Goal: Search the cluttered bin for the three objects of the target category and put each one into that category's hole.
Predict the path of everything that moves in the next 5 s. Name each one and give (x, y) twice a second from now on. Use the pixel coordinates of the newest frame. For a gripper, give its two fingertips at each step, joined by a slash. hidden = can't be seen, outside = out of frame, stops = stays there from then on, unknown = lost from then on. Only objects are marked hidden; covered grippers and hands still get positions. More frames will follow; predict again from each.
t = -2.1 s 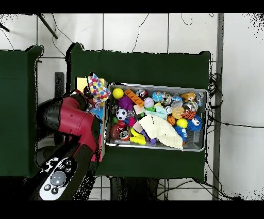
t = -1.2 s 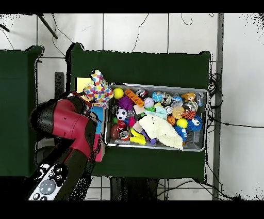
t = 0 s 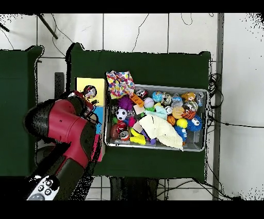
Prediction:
gripper: (90, 93)/(97, 100) (103, 81)/(111, 89) (134, 73)/(141, 82) (132, 72)/(139, 81) (118, 67)/(125, 75) (119, 67)/(126, 74) (114, 67)/(122, 72) (112, 65)/(120, 71) (116, 65)/(124, 70) (124, 68)/(132, 73) (127, 70)/(134, 75)

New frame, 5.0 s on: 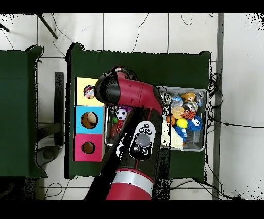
polka-dot cloth: hidden hidden (119, 86) (119, 87) (118, 89) (118, 90) (118, 90) (122, 90) (129, 90) (125, 90) (117, 90)
gripper: (127, 70)/(134, 75) (126, 70)/(133, 76) (126, 73)/(133, 80) (127, 77)/(132, 84) (121, 85)/(127, 91) (121, 91)/(121, 91) (124, 91)/(124, 91) (131, 84)/(131, 84) (133, 79)/(133, 79) (127, 81)/(127, 81) (120, 80)/(120, 80)

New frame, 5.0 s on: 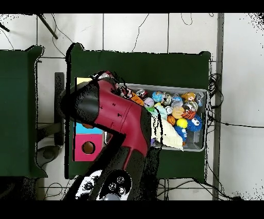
polka-dot cloth: (117, 90) (108, 90) (102, 90) (101, 87) (100, 85) (96, 87) (94, 90) (91, 90) (89, 88) stops
gripper: (119, 80)/(119, 80) (108, 80)/(108, 80) (100, 80)/(100, 80) (100, 77)/(100, 77) (100, 81)/(100, 81) (99, 90)/(99, 90) (98, 95)/(98, 95) (96, 95)/(96, 95) (91, 90)/(91, 90) stops

